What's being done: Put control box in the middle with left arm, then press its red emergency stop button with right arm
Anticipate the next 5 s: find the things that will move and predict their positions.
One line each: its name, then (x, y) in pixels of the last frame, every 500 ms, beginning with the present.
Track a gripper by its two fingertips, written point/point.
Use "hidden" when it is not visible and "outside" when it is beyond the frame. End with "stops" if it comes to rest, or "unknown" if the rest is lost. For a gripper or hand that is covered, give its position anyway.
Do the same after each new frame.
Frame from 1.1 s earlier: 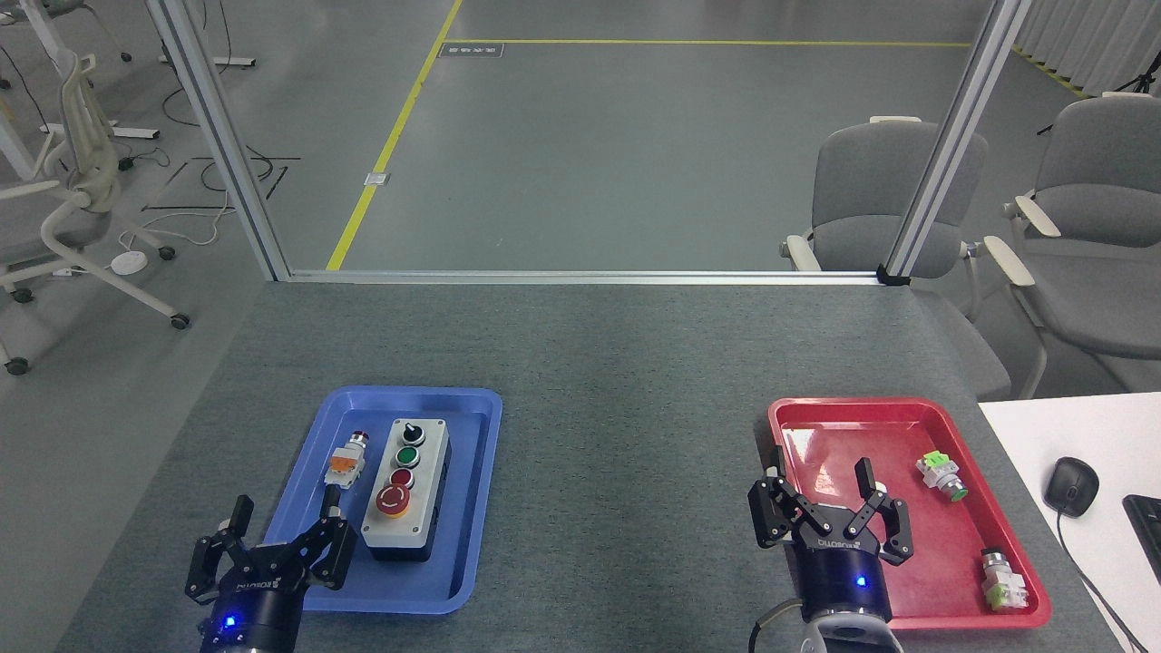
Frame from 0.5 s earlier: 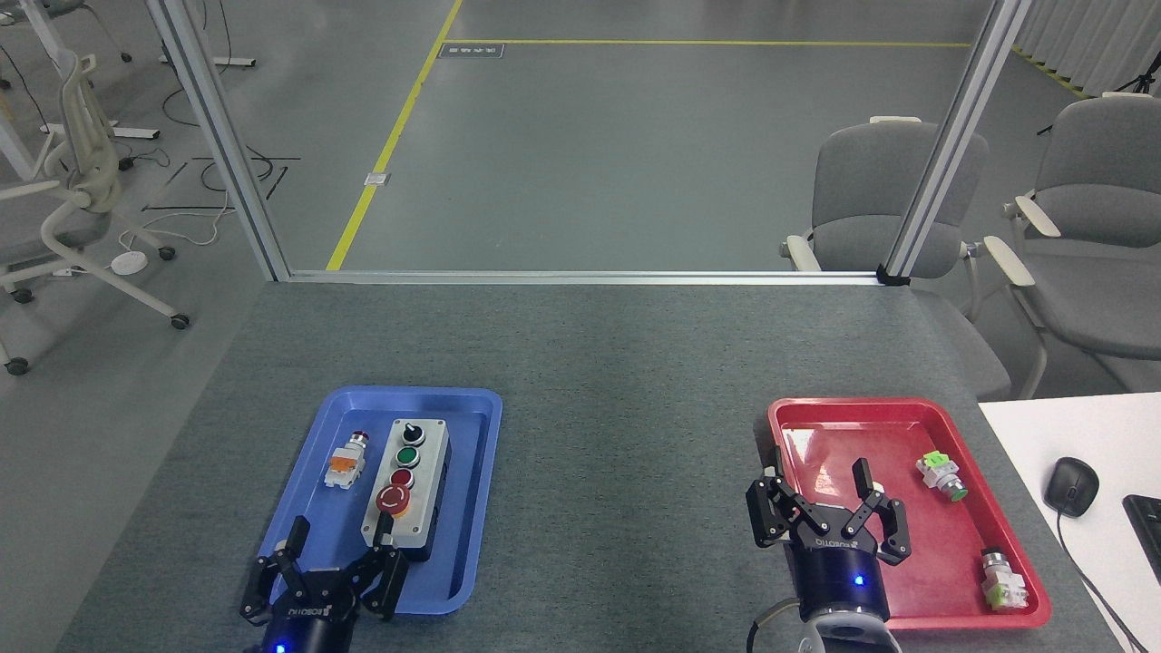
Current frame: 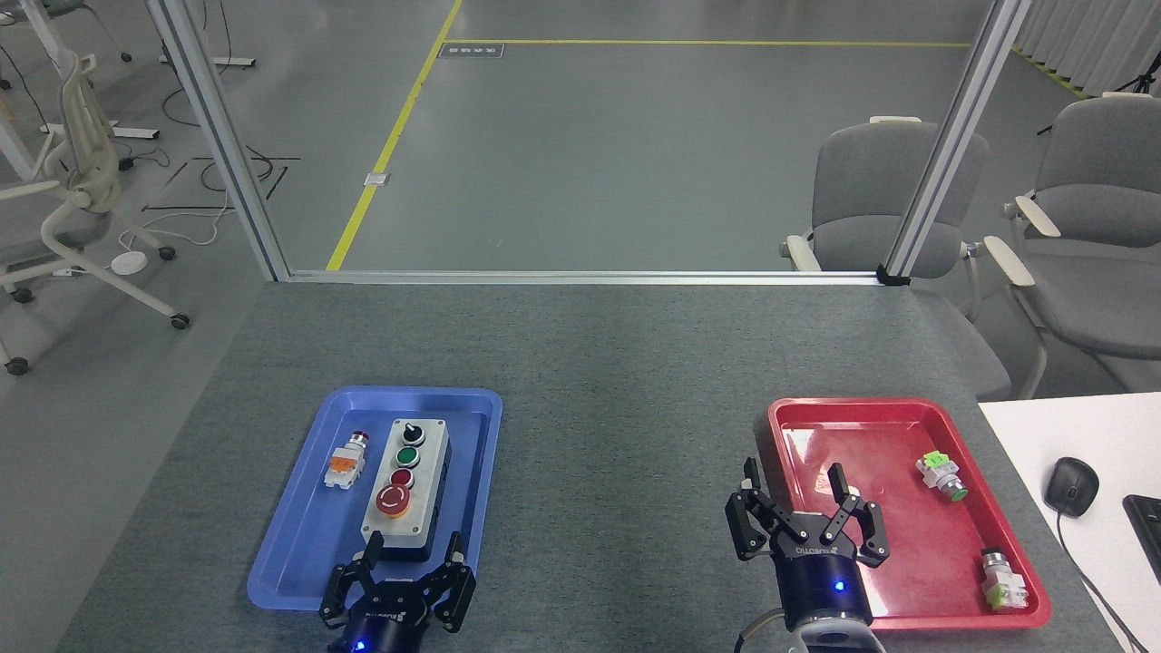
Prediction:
grey control box with buttons: (406, 488) (406, 488) (406, 488) (406, 488) (406, 488) (405, 486) (427, 462) (490, 445) (597, 473) (637, 494) (639, 495)
robot's left gripper: (378, 533)/(450, 532) (368, 525)/(439, 522) (352, 513)/(423, 512) (358, 510)/(428, 507) (365, 505)/(432, 502) (381, 498)/(413, 497) (400, 472)/(400, 472) (494, 454)/(494, 454) (588, 486)/(588, 486) (626, 506)/(628, 506) (594, 501)/(654, 524)
robot's right gripper: (828, 466)/(751, 462) (815, 468)/(737, 472) (804, 463)/(726, 471) (793, 463)/(716, 472) (797, 466)/(721, 472) (792, 470)/(716, 476) (796, 473)/(720, 479) (799, 476)/(722, 481) (807, 477)/(729, 480) stops

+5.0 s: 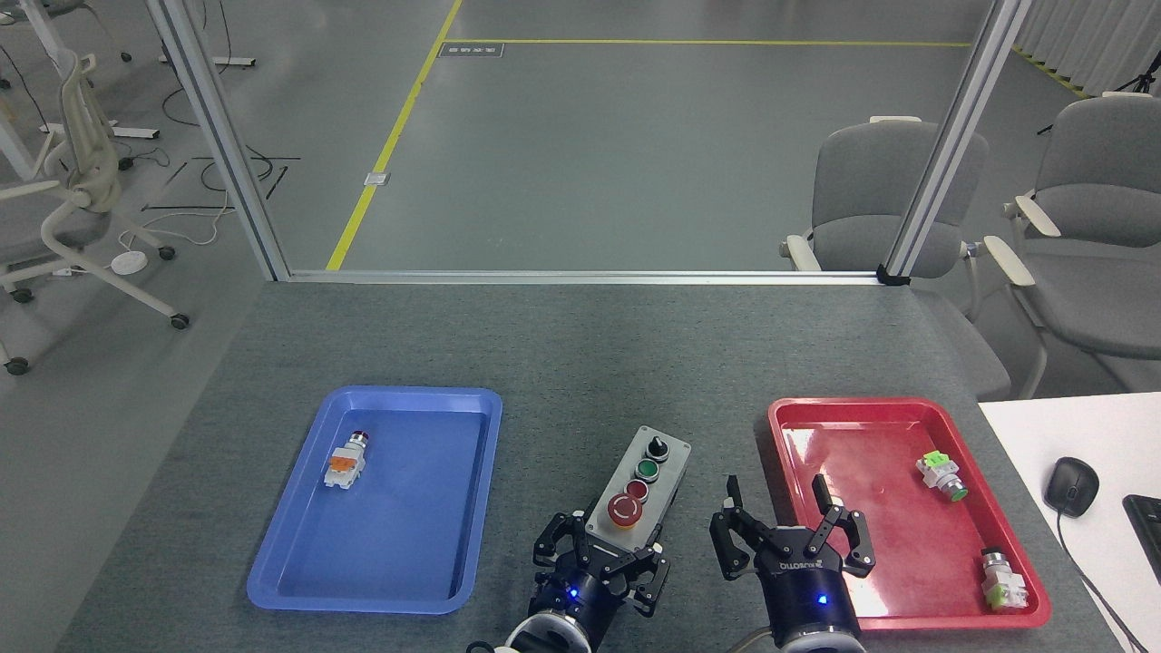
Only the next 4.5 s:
robot's left gripper: (594, 501)/(654, 524) (592, 499)/(658, 524) (537, 504)/(602, 534) (346, 468)/(417, 483) (223, 425)/(294, 409) (241, 416)/(310, 400) (248, 414)/(316, 399) (248, 417)/(317, 403) (281, 453)/(346, 438) (284, 455)/(349, 440)
robot's right gripper: (811, 479)/(734, 481) (810, 480)/(732, 482) (792, 478)/(728, 480) (723, 476)/(723, 476) (649, 488)/(649, 488) (621, 515)/(621, 515) (628, 511)/(627, 511) (735, 483)/(664, 494) (843, 476)/(766, 476) (880, 478)/(803, 472)

